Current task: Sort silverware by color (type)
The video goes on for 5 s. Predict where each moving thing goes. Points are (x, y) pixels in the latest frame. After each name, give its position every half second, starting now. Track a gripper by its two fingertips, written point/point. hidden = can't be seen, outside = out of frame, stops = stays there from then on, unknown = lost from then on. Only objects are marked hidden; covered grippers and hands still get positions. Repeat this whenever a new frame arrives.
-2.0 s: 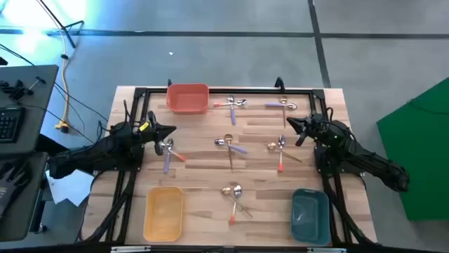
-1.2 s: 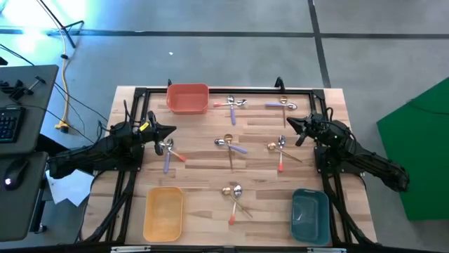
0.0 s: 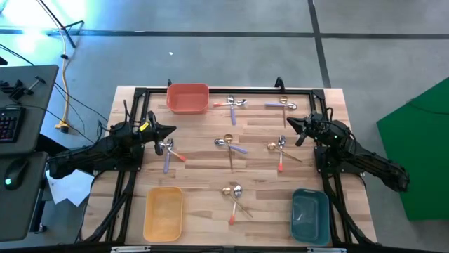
robot's right gripper: (287, 118)/(287, 118) (288, 116)/(288, 116) (294, 114)/(294, 114) (281, 126)/(281, 126) (260, 143)/(260, 143) (241, 168)/(241, 167) (231, 194)/(233, 185) (234, 200)/(236, 193) (238, 205)/(238, 202) (237, 208)/(237, 205) (240, 212)/(242, 205)

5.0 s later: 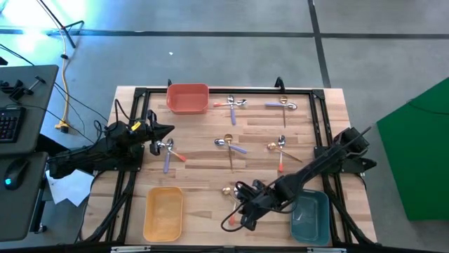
gold spoon: (237, 202) (237, 202) (237, 202) (237, 202) (237, 202) (237, 201) (237, 200) (233, 183) (230, 160) (231, 145) (231, 130)
robot's left gripper: (175, 127)/(175, 128) (175, 128)/(175, 128) (175, 128)/(176, 129) (176, 128)/(176, 128) (175, 128)/(176, 128) (175, 128)/(176, 128) (176, 128)/(176, 128) (176, 131)/(176, 131) (177, 135)/(177, 135) (183, 133)/(183, 133) (193, 133)/(193, 138)
robot's right gripper: (240, 212)/(242, 205) (236, 218)/(238, 209) (235, 216)/(238, 205) (235, 206)/(239, 196) (239, 206)/(243, 199) (243, 201)/(244, 199) (242, 199)/(242, 198) (242, 178)/(242, 177) (230, 154)/(230, 154) (230, 133)/(230, 133) (230, 128)/(230, 127)

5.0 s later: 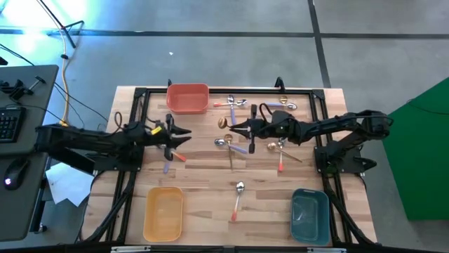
gold spoon: (231, 130) (227, 139) (225, 143) (225, 145) (219, 141) (194, 105) (187, 95) (187, 97) (188, 100) (190, 101) (192, 103)
robot's left gripper: (193, 133)/(193, 138) (212, 135)/(212, 144) (227, 140)/(226, 149) (228, 146)/(228, 146) (224, 138)/(224, 138) (197, 94)/(197, 94) (195, 90)/(195, 90) (192, 96)/(192, 96) (191, 94)/(192, 97) (190, 85)/(191, 87) (190, 105)/(191, 105)
robot's right gripper: (230, 128)/(230, 127) (225, 134)/(225, 133) (225, 145)/(225, 145) (225, 147)/(225, 147) (225, 146)/(226, 139) (229, 139)/(230, 136) (230, 140)/(230, 139) (230, 140)/(230, 139) (230, 140)/(230, 139) (231, 140)/(231, 139) (237, 146)/(238, 144)

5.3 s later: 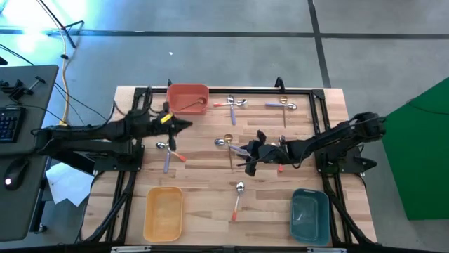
purple-handled silver spoon: (230, 145) (230, 145) (227, 147) (230, 155) (258, 189) (300, 221) (314, 216) (304, 218) (302, 218) stops
robot's left gripper: (193, 124)/(193, 125) (192, 132)/(192, 133) (193, 133)/(193, 133) (193, 133)/(193, 133) (193, 133)/(193, 133) (193, 133)/(193, 133) (193, 138)/(193, 138) (193, 138)/(193, 139) (193, 138)/(193, 139) (193, 130)/(193, 130) (188, 114)/(188, 114)
robot's right gripper: (238, 154)/(240, 148) (239, 156)/(243, 149) (240, 152)/(241, 150) (238, 157)/(239, 155) (274, 196)/(275, 194) (313, 230)/(315, 228) (322, 219)/(324, 218) (315, 223)/(322, 219) (302, 190)/(302, 189) (263, 152)/(263, 152) (249, 130)/(249, 130)

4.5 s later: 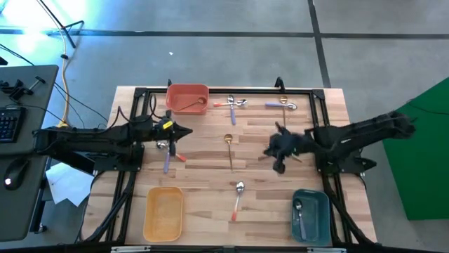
orange-handled silver spoon: (170, 150) (170, 150) (170, 150) (170, 150) (170, 150) (170, 151) (170, 151) (172, 145) (169, 177) (168, 201) (166, 220)
robot's left gripper: (193, 130)/(193, 130) (188, 114)/(188, 114) (194, 127)/(194, 127) (189, 140)/(189, 140) (181, 148)/(179, 154) (175, 152)/(172, 158) (173, 151)/(173, 151) (177, 147)/(177, 147) (175, 178)/(175, 178) (180, 203)/(180, 203) (172, 210)/(172, 210)
robot's right gripper: (263, 152)/(263, 152) (249, 130)/(249, 130) (245, 124)/(245, 124) (242, 114)/(242, 114) (242, 127)/(242, 127) (244, 126)/(244, 126) (243, 127)/(243, 127) (243, 125)/(243, 125) (243, 126)/(243, 126) (242, 139)/(242, 139) (243, 147)/(243, 147)

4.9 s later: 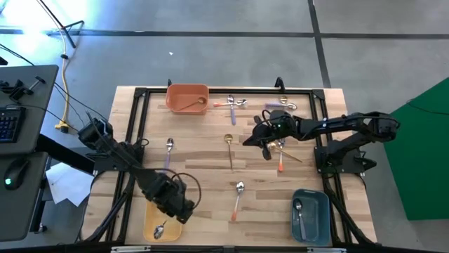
robot's left gripper: (172, 211)/(173, 212) (169, 204)/(170, 204) (167, 212)/(168, 212) (167, 210)/(169, 211) (172, 202)/(175, 207) (208, 167)/(209, 168) (222, 154)/(222, 154) (218, 136)/(218, 137) (213, 121)/(213, 121) stops
robot's right gripper: (243, 144)/(243, 144) (243, 153)/(243, 153) (244, 155)/(244, 155) (244, 156)/(244, 156) (242, 152)/(242, 152) (238, 132)/(238, 132) (247, 115)/(249, 111) (244, 106)/(247, 103) (243, 107)/(247, 104) (244, 101)/(248, 100) (241, 98)/(245, 96)

